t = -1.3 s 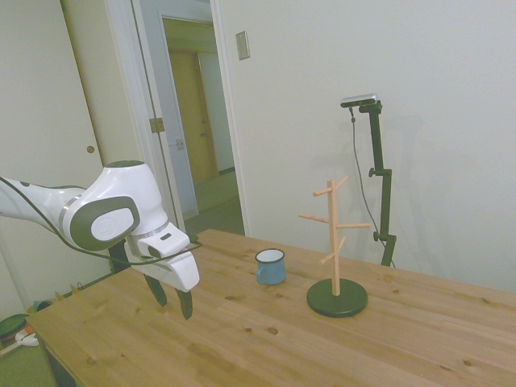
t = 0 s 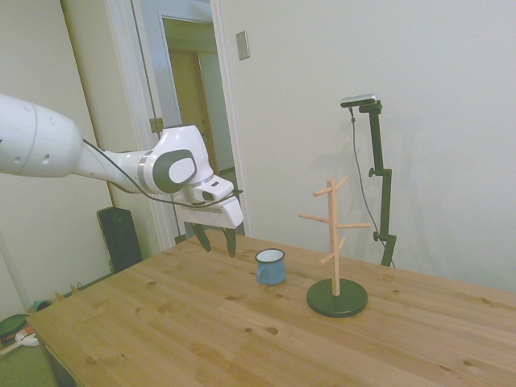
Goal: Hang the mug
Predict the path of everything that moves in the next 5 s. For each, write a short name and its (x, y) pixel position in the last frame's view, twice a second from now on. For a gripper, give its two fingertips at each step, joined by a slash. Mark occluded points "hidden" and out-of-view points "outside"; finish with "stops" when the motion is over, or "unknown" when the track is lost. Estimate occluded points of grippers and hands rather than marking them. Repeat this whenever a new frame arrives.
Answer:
blue mug: (270, 267) (270, 267) (270, 267) (270, 267) (271, 267) (272, 268) (273, 269) (277, 252) (281, 235) (285, 220) (291, 209)
gripper: (232, 252)/(211, 248) (260, 243)/(238, 241) (264, 247)/(243, 246) (268, 255)/(248, 254) (270, 257)/(250, 256) (266, 257)/(256, 256) (263, 257)/(262, 257) (265, 251)/(265, 251) (263, 229)/(263, 230) (275, 207)/(275, 207) (278, 200)/(278, 200)

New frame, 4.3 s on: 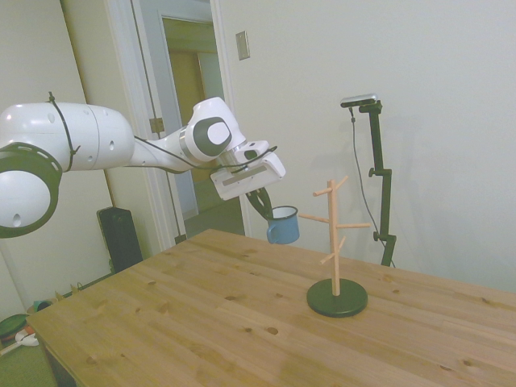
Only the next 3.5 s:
blue mug: (283, 225) (289, 214) (296, 205) (309, 207) (315, 210) (316, 217) (314, 227) (312, 238)
gripper: (268, 217)/(268, 217) (277, 200)/(277, 200) (281, 195)/(280, 195) (293, 198)/(293, 198) (300, 200)/(300, 200) (303, 203)/(303, 203) (306, 205)/(302, 205) (304, 197)/(291, 199)

